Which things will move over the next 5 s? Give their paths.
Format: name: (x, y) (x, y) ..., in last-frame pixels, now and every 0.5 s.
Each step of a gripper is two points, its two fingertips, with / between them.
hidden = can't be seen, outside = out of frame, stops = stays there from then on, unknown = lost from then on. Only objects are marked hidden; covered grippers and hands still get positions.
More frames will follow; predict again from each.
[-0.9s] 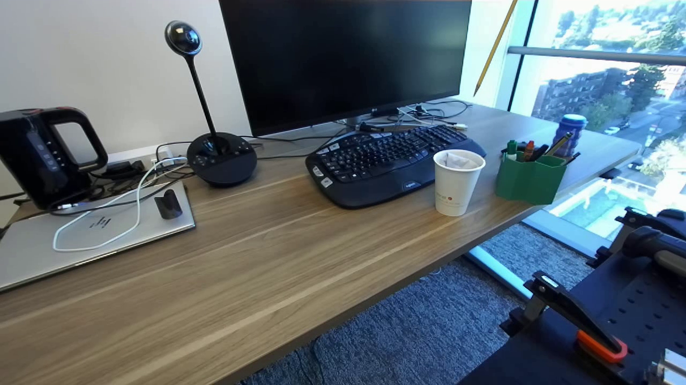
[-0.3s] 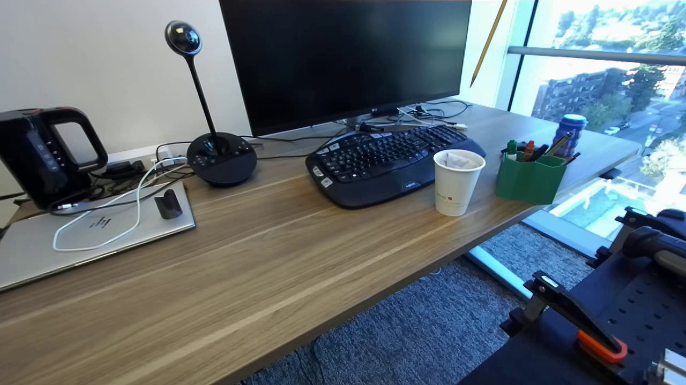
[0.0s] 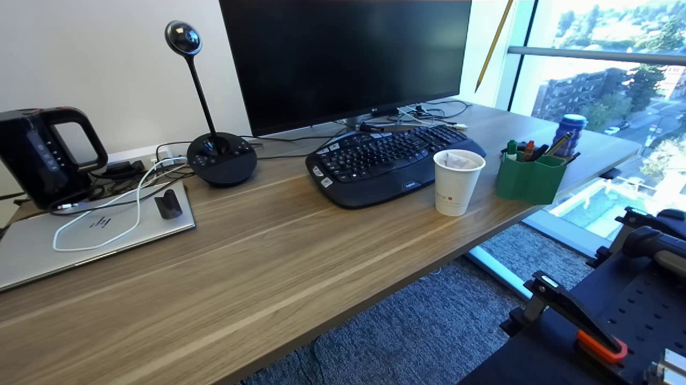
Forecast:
yellow pencil: (495, 42) (508, 55) (513, 70) (515, 75) (516, 81) (512, 78) (501, 76) (503, 73) (512, 68) (534, 68) (563, 73)
gripper: outside (530, 3)/(526, 1) (534, 20)/(530, 19) (535, 35)/(531, 34) (537, 39)/(533, 38) (531, 32)/(527, 31) (521, 32)/(517, 31) (525, 30)/(522, 29) (533, 26)/(530, 25) (549, 25)/(546, 24) (582, 32)/(578, 32)

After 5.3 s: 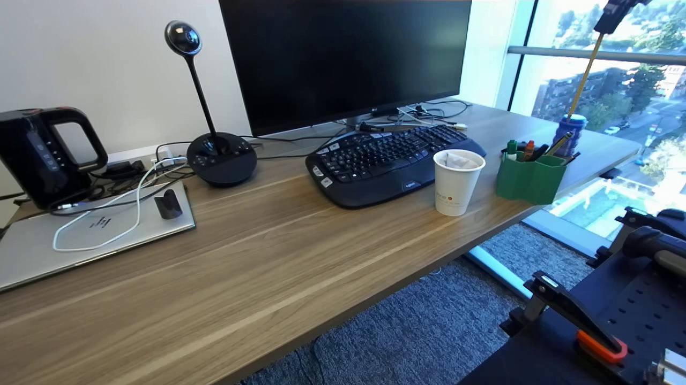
yellow pencil: (585, 76) (603, 80) (606, 88) (605, 96) (595, 99) (574, 94) (572, 98) (570, 104) (556, 132) (551, 144) (550, 149)
gripper: (604, 34)/(600, 34) (623, 34)/(620, 34) (623, 40)/(620, 40) (624, 52)/(621, 52) (613, 58)/(610, 58) (593, 51)/(590, 51) (591, 54)/(588, 54) (592, 57)/(588, 57) (602, 54)/(582, 53) (610, 47)/(581, 44) (621, 40)/(591, 36)

